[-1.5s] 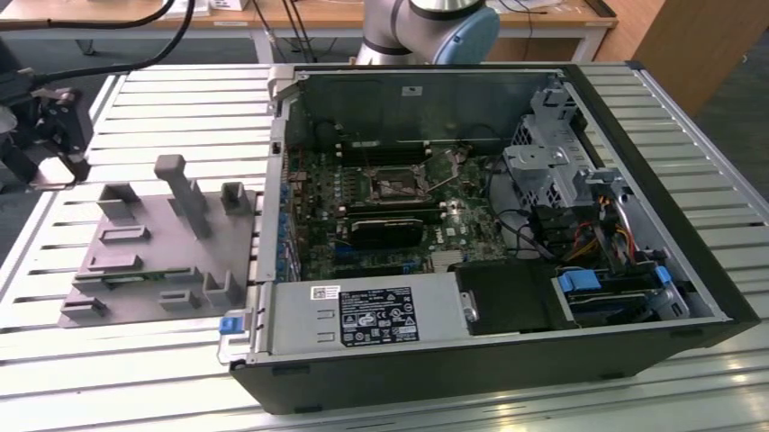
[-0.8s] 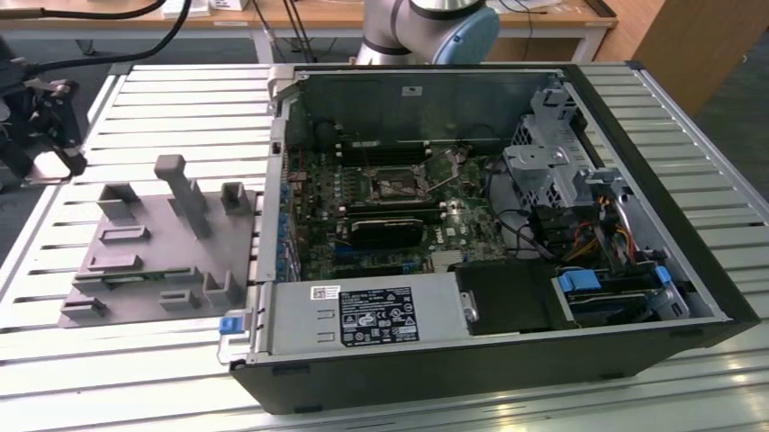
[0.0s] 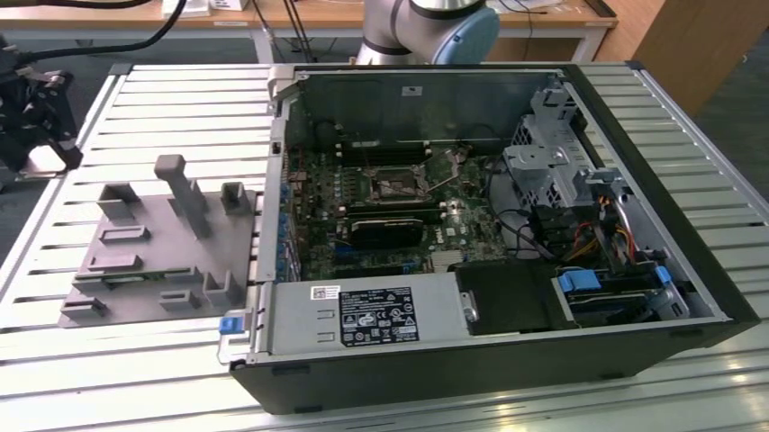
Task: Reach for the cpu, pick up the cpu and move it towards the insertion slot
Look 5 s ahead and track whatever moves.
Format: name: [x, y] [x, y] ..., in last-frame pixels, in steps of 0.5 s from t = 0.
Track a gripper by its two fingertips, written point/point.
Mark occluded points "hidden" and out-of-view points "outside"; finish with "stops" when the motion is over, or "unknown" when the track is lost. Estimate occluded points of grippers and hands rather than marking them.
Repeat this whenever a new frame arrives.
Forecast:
silver square CPU: [43, 161] [40, 157] [37, 153] [33, 150] [30, 145] [27, 141] [23, 135] [20, 130] [15, 121] [6, 106] [13, 104]
black two-finger gripper: [18, 164]/[72, 160] [14, 161]/[70, 156] [10, 158]/[68, 152] [7, 154]/[65, 148] [3, 150]/[62, 144] [0, 145]/[58, 139] [0, 140]/[55, 134] [0, 135]/[52, 128] [0, 126]/[46, 119] [0, 109]/[36, 103] [0, 108]/[44, 102]

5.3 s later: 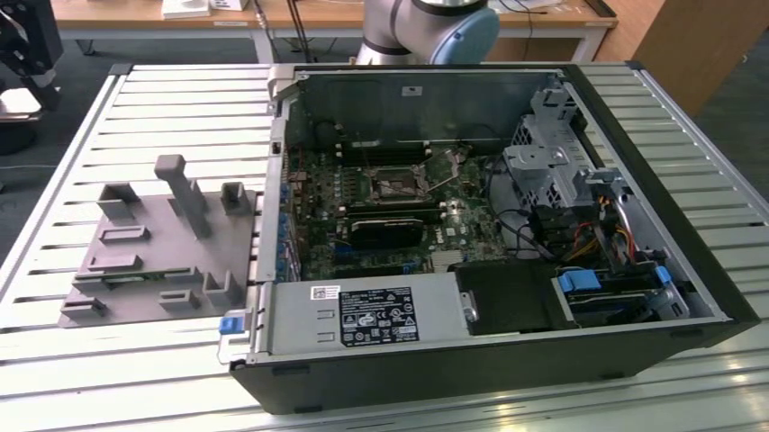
silver square CPU: [17, 103] [27, 103] [36, 103] [46, 103] [56, 103] [63, 103] [71, 103] [79, 103] [87, 102] [95, 102] [103, 102]
black two-finger gripper: [0, 107]/[48, 102] [8, 107]/[58, 102] [15, 107]/[68, 102] [23, 107]/[78, 102] [30, 107]/[88, 102] [38, 106]/[95, 102] [45, 106]/[103, 102] [53, 106]/[111, 102] [61, 106]/[118, 102] [68, 105]/[126, 102] [75, 105]/[133, 102]

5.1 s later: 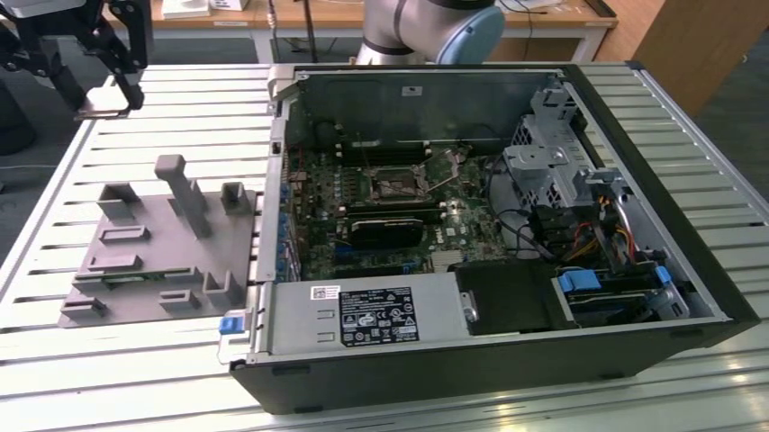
silver square CPU: [105, 102] [112, 101] [119, 101] [126, 101] [133, 101] [142, 101] [154, 100] [167, 100] [179, 100] [189, 100] [198, 100]
black two-finger gripper: [77, 104]/[135, 102] [85, 104]/[141, 102] [92, 104]/[148, 102] [99, 104]/[155, 102] [105, 104]/[162, 102] [113, 104]/[171, 102] [126, 104]/[183, 102] [139, 104]/[195, 102] [152, 103]/[208, 102] [162, 103]/[217, 102] [172, 103]/[226, 101]

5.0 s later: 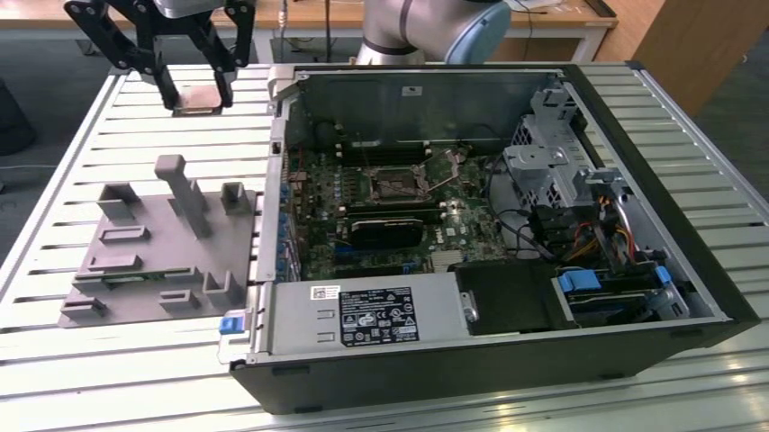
silver square CPU: [198, 100] [207, 99] [215, 98] [223, 98] [231, 98] [240, 97] [249, 97] [258, 97] [268, 97] [278, 97] [288, 96]
black two-finger gripper: [172, 103]/[226, 101] [179, 102]/[234, 101] [187, 102]/[242, 101] [196, 102]/[251, 100] [205, 102]/[259, 100] [213, 102]/[267, 100] [223, 102]/[277, 100] [232, 102]/[286, 100] [242, 102]/[296, 99] [252, 101]/[305, 99] [262, 101]/[315, 99]

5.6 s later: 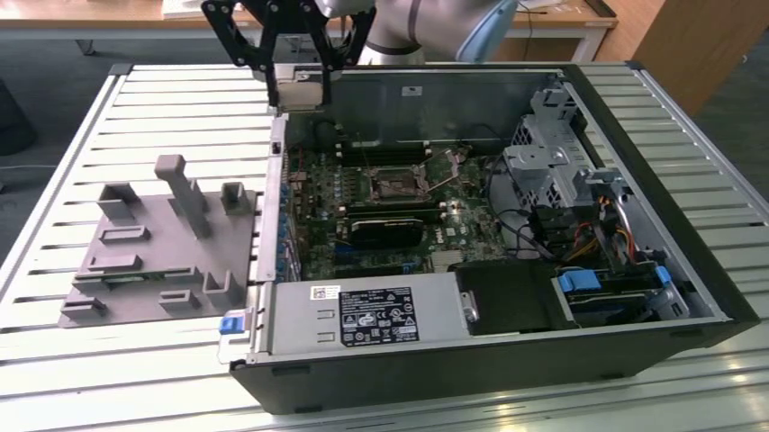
silver square CPU: [300, 96] [309, 95] [318, 95] [327, 95] [337, 94] [348, 93] [358, 91] [366, 86] [374, 81] [380, 77] [388, 74]
black two-finger gripper: [274, 101]/[327, 98] [283, 100]/[336, 98] [291, 100]/[344, 98] [300, 100]/[354, 98] [311, 99]/[364, 98] [322, 98]/[375, 96] [333, 96]/[385, 95] [342, 91]/[392, 91] [350, 86]/[399, 86] [357, 82]/[405, 82] [364, 79]/[412, 79]

